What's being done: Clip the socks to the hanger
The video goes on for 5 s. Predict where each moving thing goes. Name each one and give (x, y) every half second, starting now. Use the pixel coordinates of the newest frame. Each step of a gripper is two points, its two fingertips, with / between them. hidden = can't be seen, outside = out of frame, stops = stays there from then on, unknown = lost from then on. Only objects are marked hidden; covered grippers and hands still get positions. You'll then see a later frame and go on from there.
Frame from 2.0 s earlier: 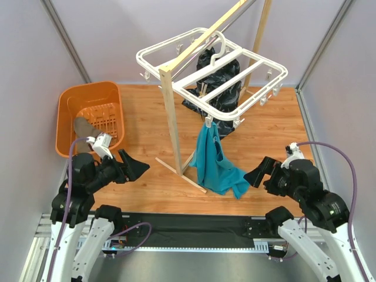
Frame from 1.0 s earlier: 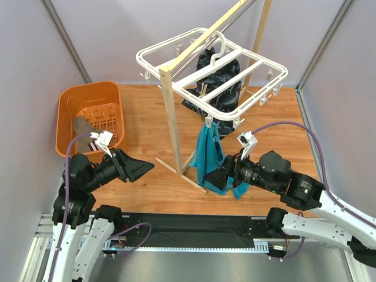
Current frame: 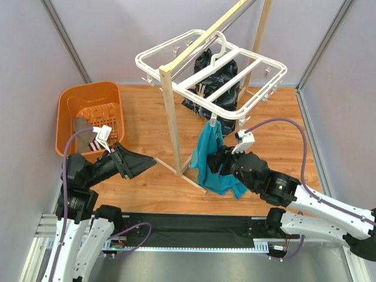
white clip hanger: (211, 73) (212, 73) (212, 73) (214, 72) (214, 72) (216, 73) (216, 74) (216, 74) (215, 78) (217, 80) (221, 81)
teal cloth: (216, 164) (205, 163) (206, 163) (211, 163) (215, 163) (215, 163) (214, 163) stops
black patterned shorts: (214, 93) (217, 94) (219, 95) (218, 94) (216, 93) (218, 94) (219, 95) (219, 95) (219, 97) (220, 98) (222, 99)
robot's left gripper: (153, 158)/(155, 160) (161, 164)/(161, 167) (188, 163)/(191, 166) (198, 152)/(204, 156) (200, 150)/(205, 154) (209, 160)/(212, 165) (212, 158)/(216, 164) (210, 146)/(216, 157) (218, 141)/(221, 150) (221, 138)/(223, 142) (224, 136)/(224, 138)
robot's right gripper: (205, 157)/(216, 156) (184, 154)/(194, 151) (200, 161)/(215, 158) (228, 144)/(240, 137) (224, 124)/(240, 116) (229, 124)/(244, 115) (223, 122)/(233, 115) (221, 121)/(223, 120) (215, 129)/(217, 127) stops

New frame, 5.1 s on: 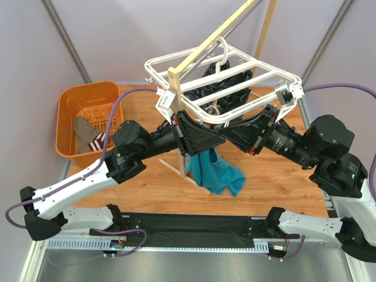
white clip hanger: (223, 82) (229, 81) (221, 76) (222, 74) (218, 73) (220, 74) (221, 75) (221, 77) (221, 78) (218, 77) (217, 78)
robot's left gripper: (224, 137)/(225, 138) (229, 137)/(229, 138) (225, 133)/(226, 135) (221, 130)/(222, 131) (215, 135)/(217, 136) (215, 139)/(216, 140) (212, 137)/(213, 139) (215, 140)/(216, 143) (216, 143)/(217, 146) (218, 142)/(220, 145) (222, 136)/(224, 139)
robot's right gripper: (218, 129)/(220, 127) (219, 127)/(221, 125) (224, 135)/(238, 134) (223, 134)/(236, 136) (220, 140)/(228, 140) (222, 128)/(231, 129) (221, 129)/(230, 132) (221, 129)/(231, 132) (231, 120)/(236, 123) (220, 117)/(226, 120) (226, 114)/(234, 117)

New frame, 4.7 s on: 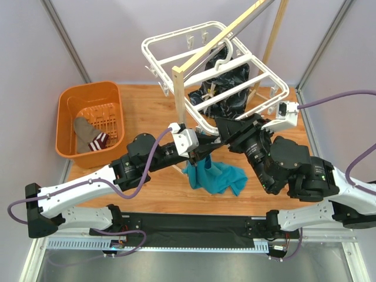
robot's left gripper: (222, 139)/(223, 143) (224, 138)/(225, 142) (227, 134)/(228, 137) (227, 134)/(228, 137) (227, 135)/(228, 139) (226, 135)/(227, 139) (216, 127)/(225, 153) (140, 136)/(144, 139) (119, 132)/(128, 132) (96, 119)/(106, 114) (83, 122)/(91, 117)
robot's right gripper: (219, 117)/(225, 119) (236, 123)/(246, 127) (230, 135)/(241, 138) (233, 131)/(243, 134) (228, 131)/(235, 133) (228, 130)/(234, 132) (233, 131)/(234, 131) (242, 134)/(242, 134) (240, 139)/(241, 139) (238, 144)/(238, 144) (224, 143)/(225, 143)

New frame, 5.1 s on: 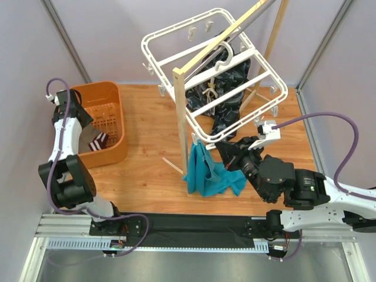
white clip hanger: (216, 75) (212, 71) (213, 70) (212, 70) (213, 69) (214, 69) (214, 68) stops
brown sock with striped cuff: (90, 133) (90, 133) (90, 133) (93, 132) (100, 123) (105, 124) (105, 125) (105, 122) (102, 109) stops
robot's left gripper: (81, 127)/(88, 122) (82, 130)/(88, 125) (87, 134)/(90, 131) (93, 130)/(93, 130) (91, 106)/(91, 106) (92, 100)/(93, 99) (98, 121)/(105, 114) (101, 119)/(102, 119) (95, 103)/(95, 103) (86, 109)/(94, 102) (98, 101)/(104, 98)
robot's right gripper: (219, 142)/(219, 142) (215, 138)/(216, 138) (216, 139)/(216, 139) (216, 139)/(217, 139) (216, 138)/(216, 138) stops

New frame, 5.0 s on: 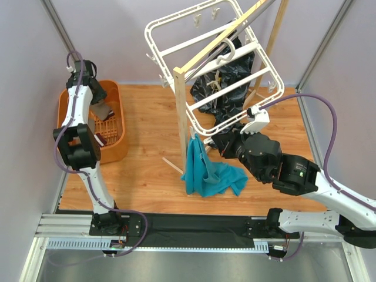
brown sock with striped cuff: (102, 108) (103, 109) (104, 111) (97, 108) (101, 116) (101, 117) stops
robot's left gripper: (98, 102)/(103, 98) (104, 111)/(113, 107) (107, 112)/(107, 112) (93, 105)/(93, 105) (101, 129)/(102, 129) (94, 129)/(97, 124) (96, 119)/(101, 114) (99, 124)/(103, 122) (98, 125)/(102, 123) (100, 122)/(103, 121) (105, 122)/(105, 122)

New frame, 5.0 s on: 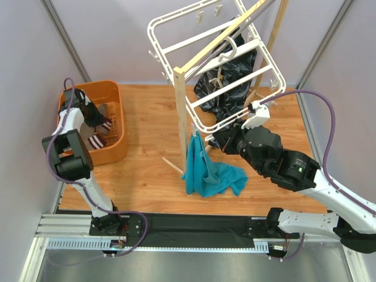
white clip hanger: (217, 64) (217, 66) (218, 72) (219, 77) (221, 83) (220, 87) (226, 89) (237, 89) (238, 89) (234, 90) (231, 90)
wooden rack: (227, 89) (227, 89) (227, 89) (227, 90) (226, 91) (226, 94) (228, 95) (236, 96) stops
black patterned shorts: (227, 88) (227, 88) (228, 90) (229, 92) (230, 96) (230, 100) (233, 100) (239, 100) stops
brown sock with striped cuff: (102, 119) (120, 134) (137, 155) (155, 173) (175, 184) (184, 173) (191, 183) (196, 182) stops
robot's left gripper: (106, 121)/(106, 121) (128, 124)/(128, 124) (132, 145)/(132, 145) (150, 152)/(150, 152) (179, 161)/(179, 161) (186, 164)/(186, 164) (193, 166)/(193, 166) (199, 167)/(199, 167) (200, 167)/(200, 167) (198, 164)/(198, 164) (199, 161)/(199, 161)
robot's right gripper: (217, 133)/(218, 133) (219, 133)/(219, 133) (218, 137)/(219, 137) (217, 143)/(217, 142) (215, 147)/(215, 146) (218, 151)/(218, 150) (214, 152)/(214, 152) (214, 150)/(214, 150) (213, 150)/(213, 150) (210, 153)/(210, 153) (206, 166)/(209, 158)

